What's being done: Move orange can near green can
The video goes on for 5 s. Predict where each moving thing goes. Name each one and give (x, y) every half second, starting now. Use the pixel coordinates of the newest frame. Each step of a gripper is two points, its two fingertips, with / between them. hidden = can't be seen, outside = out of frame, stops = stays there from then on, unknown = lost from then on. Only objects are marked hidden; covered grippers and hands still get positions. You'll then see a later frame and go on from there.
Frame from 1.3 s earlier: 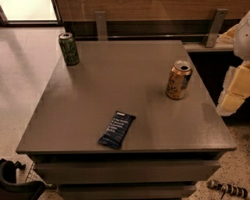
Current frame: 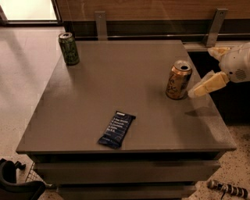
orange can: (179, 80) (179, 80) (179, 80) (179, 80) (179, 80) (179, 80) (179, 79) (179, 79) (178, 79) (172, 75) (158, 61)
robot gripper: (189, 94)/(209, 51) (191, 93)/(211, 53) (192, 92)/(213, 55) (191, 91)/(212, 57) (185, 91)/(205, 58) (180, 87)/(196, 62) (175, 83)/(188, 66) (171, 81)/(181, 69) (170, 81)/(180, 69) (164, 77)/(174, 63) (150, 63)/(160, 48)

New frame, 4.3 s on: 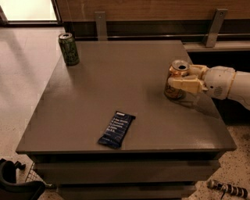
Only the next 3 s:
orange can: (177, 80) (163, 66) (139, 55) (116, 48) (104, 50) (95, 53) (87, 54)
robot gripper: (169, 81)/(179, 68) (155, 68)/(165, 53) (131, 56)/(140, 43) (107, 49)/(116, 37) (96, 51)/(104, 39) (86, 53)/(94, 42) (79, 55)/(87, 43)

